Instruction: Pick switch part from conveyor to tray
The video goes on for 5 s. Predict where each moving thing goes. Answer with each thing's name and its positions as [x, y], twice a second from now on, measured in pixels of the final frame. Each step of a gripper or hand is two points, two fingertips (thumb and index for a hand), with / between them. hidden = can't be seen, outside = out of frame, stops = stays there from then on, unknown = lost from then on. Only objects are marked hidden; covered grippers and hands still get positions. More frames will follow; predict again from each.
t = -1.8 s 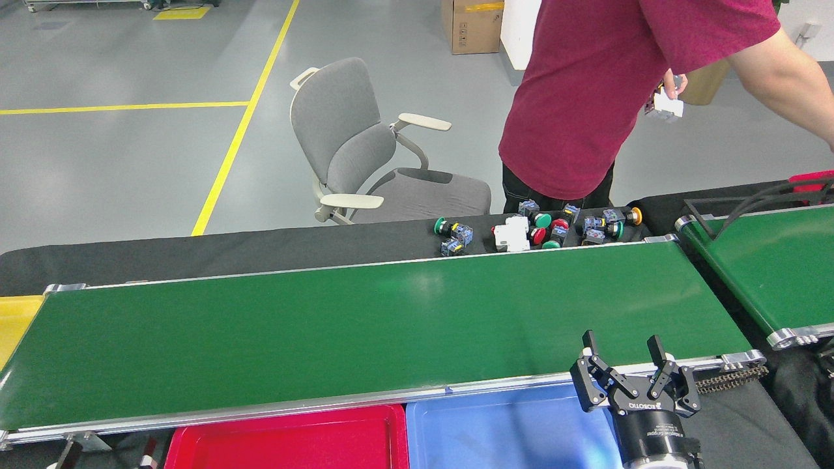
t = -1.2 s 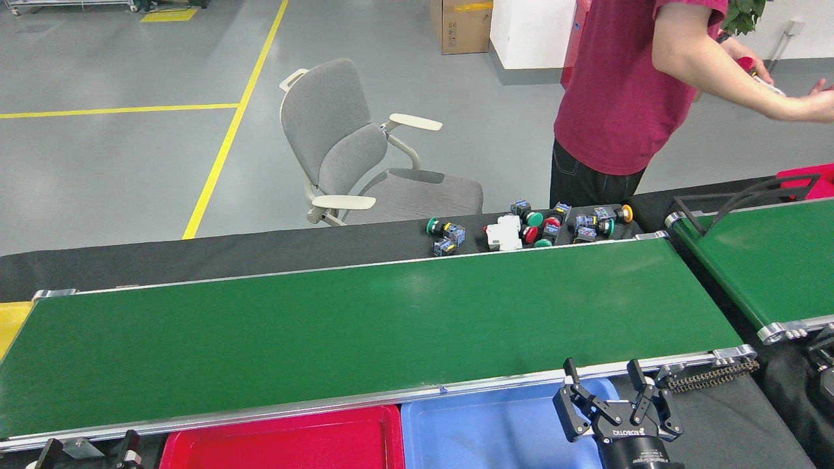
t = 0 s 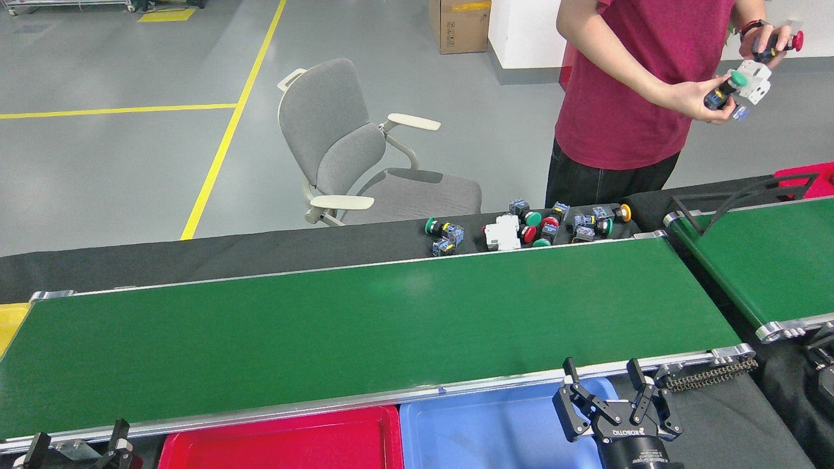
green push button switch 1: [725, 91] [721, 111] hidden [785, 240] [753, 243] [727, 248] [692, 274] [663, 293] [653, 295] [656, 297] [501, 306]
red push button switch 1: [779, 46] [803, 116] hidden [792, 266] [760, 270] [719, 281] [681, 298] [648, 310] [634, 310] [632, 302] [481, 321]
red push button switch 2: hidden hidden hidden [808, 124] hidden [818, 250] [794, 256] [769, 261] [746, 272] [724, 291] [700, 298]
white circuit breaker 1: [753, 81] [744, 119] hidden [819, 232] [799, 237] [771, 241] [744, 246] [718, 253] [699, 268] [686, 282] [660, 284]
white circuit breaker 2: [502, 233] [502, 233] [502, 233] [502, 233] [502, 233] [502, 233] [502, 233] [505, 233] [511, 234] [520, 237] [522, 241]
green push button switch 3: [593, 231] [593, 231] [593, 231] [593, 231] [593, 231] [593, 231] hidden hidden [818, 264] [799, 272] [762, 274]
yellow push button switch: [443, 245] [443, 245] [443, 245] [443, 245] [443, 245] [443, 245] [443, 245] [445, 245] [452, 245] [461, 246] [459, 246]
hand on the left: [730, 78]/[732, 106] [723, 109]/[729, 131] [830, 217]/[823, 238] [782, 210]/[774, 239] [563, 168]/[565, 185] [585, 212]/[599, 237] [583, 210]/[593, 232] [648, 213]/[658, 235] [734, 214]/[740, 237] [540, 199]/[530, 218] [551, 211]/[546, 235]
hand on the right: [761, 47]/[786, 31] [804, 130]/[820, 133] [758, 120]/[775, 128] [816, 130]/[831, 138] outside [612, 186]/[620, 202] [606, 198]/[619, 209] [663, 207]/[681, 215] [755, 204]/[769, 217] [592, 209]/[590, 230] [573, 225]/[581, 246]
robot's left gripper: [49, 436]/[122, 424] [59, 436]/[131, 428] [58, 437]/[130, 428] [58, 434]/[130, 425] [59, 432]/[130, 423] [59, 431]/[130, 421] [60, 422]/[131, 413] [63, 416]/[133, 406] [66, 409]/[135, 400] [89, 390]/[155, 384] [89, 392]/[155, 386]
robot's right gripper: [628, 362]/[570, 361] [628, 362]/[570, 361] [627, 361]/[569, 361] [627, 361]/[569, 361] [627, 361]/[569, 361] [626, 361]/[568, 361] [634, 358]/[576, 353] [671, 343]/[614, 328] [677, 316]/[624, 301] [646, 301]/[639, 299] [488, 277]/[477, 279]

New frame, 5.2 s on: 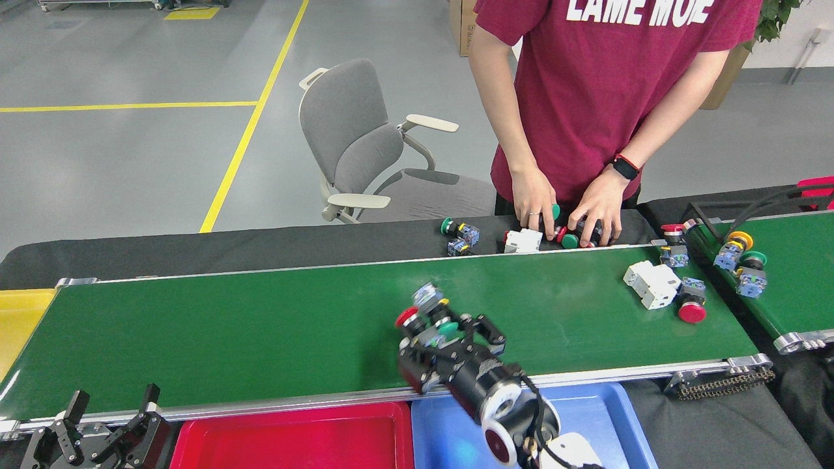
green push button switch 1: [437, 310] [369, 431] [361, 440] [357, 443] [355, 444] [359, 443] [363, 442] [361, 443] [358, 443] [352, 443] [347, 445]
red push button switch 1: [418, 330] [361, 464] hidden hidden hidden hidden hidden hidden hidden hidden hidden
red push button switch 2: [692, 300] [668, 304] [648, 307] [620, 308] [592, 309] [573, 311] [548, 307] [522, 302] [418, 389] [383, 448] [384, 463]
green push button switch 2: hidden [778, 180] [792, 250] [764, 275] [702, 299] [685, 304] [664, 306] [638, 309] [608, 309] [580, 310] [553, 310]
white circuit breaker 1: [652, 284] [630, 287] [610, 290] [582, 291] [555, 292] [537, 294] [519, 292] [493, 289] [464, 291] [438, 293] [411, 294]
white circuit breaker 2: [523, 242] [525, 242] [527, 242] [525, 242] [524, 242] [552, 234] [684, 181] [813, 219] [777, 254] [738, 274] [705, 282]
green push button switch 3: [751, 275] [681, 281] [662, 284] [635, 287] [609, 288] [590, 292] [573, 292] [554, 288] [519, 292] [490, 295] [463, 297]
yellow push button switch: [459, 246] [460, 246] [462, 246] [460, 246] [462, 244] [520, 224] [807, 224] [784, 286] [724, 318] [679, 335] [648, 338]
hand on the left: [554, 212]/[550, 238] [724, 161]/[746, 197] [635, 170]/[617, 198] [505, 199]/[483, 228] [472, 228]/[455, 252] [528, 202]/[506, 221] [797, 210]/[809, 232] [778, 251]/[768, 275] [648, 197]/[645, 216] [572, 185]/[564, 199] [559, 156]/[549, 166]
hand on the right: [571, 225]/[582, 246] [753, 167]/[784, 166] [720, 151]/[730, 157] [576, 164]/[557, 187] [536, 212]/[517, 228] [541, 221]/[543, 242] [687, 159]/[693, 180] outside [752, 151]/[774, 151] [719, 149]/[732, 164] [705, 157]/[706, 174]
robot's left gripper: [88, 393]/[154, 387] [81, 406]/[148, 398] [76, 419]/[144, 411] [76, 423]/[143, 415] [75, 423]/[143, 415] [79, 414]/[146, 406] [81, 410]/[147, 403] [81, 412]/[147, 404] [78, 414]/[145, 406] [79, 414]/[146, 406] [239, 339]/[296, 355]
robot's right gripper: [425, 320]/[414, 325] [388, 428]/outside [456, 321]/[411, 350] [613, 354]/[559, 359] [637, 364]/[580, 369] [587, 319]/[533, 318] [541, 313]/[534, 313] [525, 299]/[519, 299] [433, 374]/[423, 380] [398, 433]/outside [493, 306]/[443, 325]

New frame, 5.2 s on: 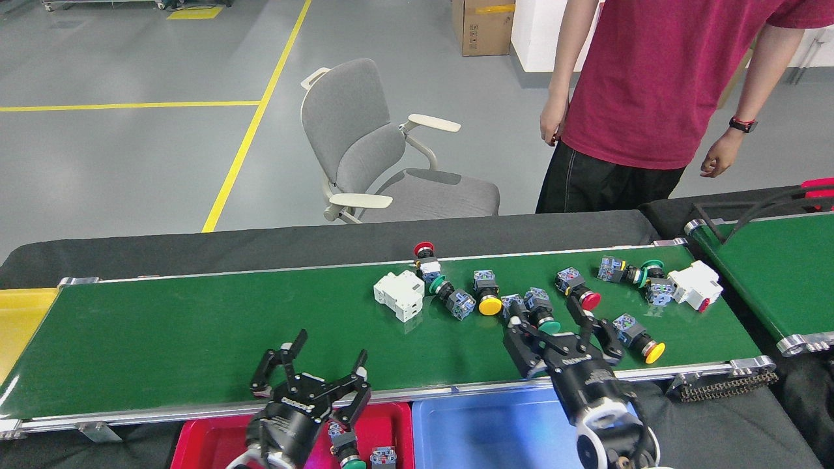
green push button switch 2: [542, 310] [504, 310] [481, 312] [463, 309] [453, 307] [426, 361] [393, 415] [370, 439] stops
white circuit breaker 1: [400, 294] [363, 298] [340, 298] [327, 288] [303, 283] [276, 305] [266, 323] [342, 363] [476, 438] [493, 457] [497, 457]
white circuit breaker 2: [695, 285] [655, 280] [634, 283] [624, 291] [610, 295] [586, 296] [561, 298] [535, 298] [505, 299] [479, 301] [459, 302]
green push button switch 3: [452, 297] [415, 298] [392, 301] [379, 301] [363, 302] [337, 303] [312, 304] [284, 307] [251, 311] [223, 312] [204, 308]
yellow push button switch: [637, 339] [597, 334] [574, 337] [559, 342] [542, 346] [514, 348] [486, 350] [457, 352] [425, 354] [397, 356] [372, 356]
hand on the left: [560, 135]/[551, 145] [538, 117]/[530, 125] [495, 117]/[479, 130] [372, 184]/[371, 205] [373, 201]/[367, 220] [347, 193]/[339, 212] [324, 186]/[315, 206] [329, 193]/[324, 212] [360, 207]/[367, 221] [421, 181]/[433, 192] [473, 110]/[485, 121]
hand on the right: [708, 162]/[704, 175] [656, 172]/[654, 184] [599, 176]/[598, 189] [525, 204]/[528, 214] [484, 214]/[486, 223] [445, 215]/[449, 225] [421, 215]/[426, 225] [418, 215]/[425, 225] outside outside outside
robot's left gripper: [306, 332]/[361, 352] [325, 320]/[377, 332] [321, 301]/[371, 311] [326, 292]/[332, 293] [305, 293]/[308, 293] [255, 327]/[258, 328] [258, 331]/[261, 332] [347, 364]/[351, 367] [459, 429]/outside [344, 381]/[400, 407] [165, 337]/[224, 340]
robot's right gripper: [561, 300]/[509, 306] [599, 372]/[545, 374] [523, 329]/[471, 337] [486, 307]/[450, 314] [456, 307]/[450, 309] [454, 375]/[445, 382] [438, 380]/[397, 415] [603, 319]/[554, 326] [655, 372]/[600, 372] [658, 372]/[603, 371] [556, 325]/[505, 334]

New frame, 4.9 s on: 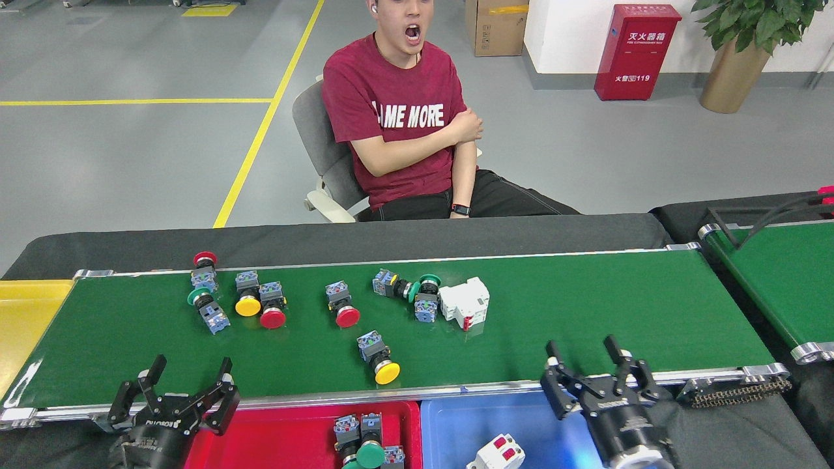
green push button switch 1: [348, 442] [355, 439] [362, 436] [337, 440] [327, 445] [329, 446] [342, 444] [346, 443] [343, 444] stops
red push button switch 2: [392, 461] [398, 459] [404, 457] [381, 459] [371, 462] [374, 462] [386, 461] [392, 461] [389, 462] stops
green push button switch 2: [371, 440] [378, 436] [385, 432] [359, 437] [349, 442] [351, 444] [365, 442] [370, 442] [367, 443] stops
white circuit breaker 1: [496, 457] [498, 457] [504, 457] [481, 452] [473, 450] [476, 453] [489, 456] [496, 457] [493, 457] stops
white circuit breaker 2: [464, 302] [445, 301] [440, 294] [453, 285] [541, 358] [554, 411] [555, 425] [562, 431] [558, 429] stops
green push button switch 3: [208, 310] [193, 302] [182, 293] [120, 312] [79, 329] [107, 336] [187, 372] [259, 441] [278, 464] stops
yellow push button switch: [378, 357] [355, 354] [337, 351] [278, 363] [236, 374] [208, 380] [213, 377] [197, 373] [159, 378] [126, 383] [87, 385]
hand on the left: [470, 111]/[482, 122] [481, 109]/[493, 117] [491, 99]/[501, 100] [446, 89]/[457, 86] [415, 84]/[427, 79] [412, 85]/[425, 80] [436, 86]/[449, 82] [451, 85]/[464, 81] [448, 89]/[461, 85] [443, 92]/[457, 88] [446, 101]/[459, 99]
robot's left gripper: [166, 356]/[227, 359] [144, 307]/[199, 307] [158, 289]/[210, 288] [121, 320]/[169, 313] [75, 336]/[100, 328] [100, 330]/[110, 328] [199, 369]/[210, 375] [208, 413]/[253, 444] [110, 406]/[174, 408] [103, 395]/[165, 393] [72, 376]/[102, 371]
robot's right gripper: [600, 337]/[548, 343] [483, 297]/[436, 309] [451, 297]/[446, 298] [437, 268]/[431, 271] [589, 374]/[584, 378] [613, 381]/[581, 411] [658, 324]/[616, 334] [639, 350]/[585, 350] [632, 367]/[576, 379] [659, 369]/[602, 367] [640, 365]/[581, 364]

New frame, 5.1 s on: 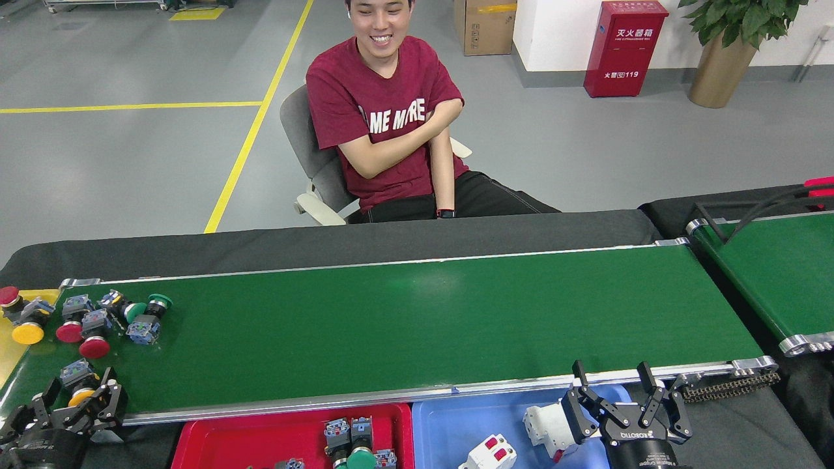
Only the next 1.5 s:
yellow push button switch: [81, 386] [152, 385] [276, 440] [302, 429]
hand on the left: [447, 103]/[460, 100] [392, 207]/[402, 220] [400, 207]/[411, 219] [406, 207]/[418, 219]
robot's left gripper: [79, 376]/[96, 372] [163, 375]/[169, 376] [276, 421]/[319, 457] [126, 402]/[189, 405]

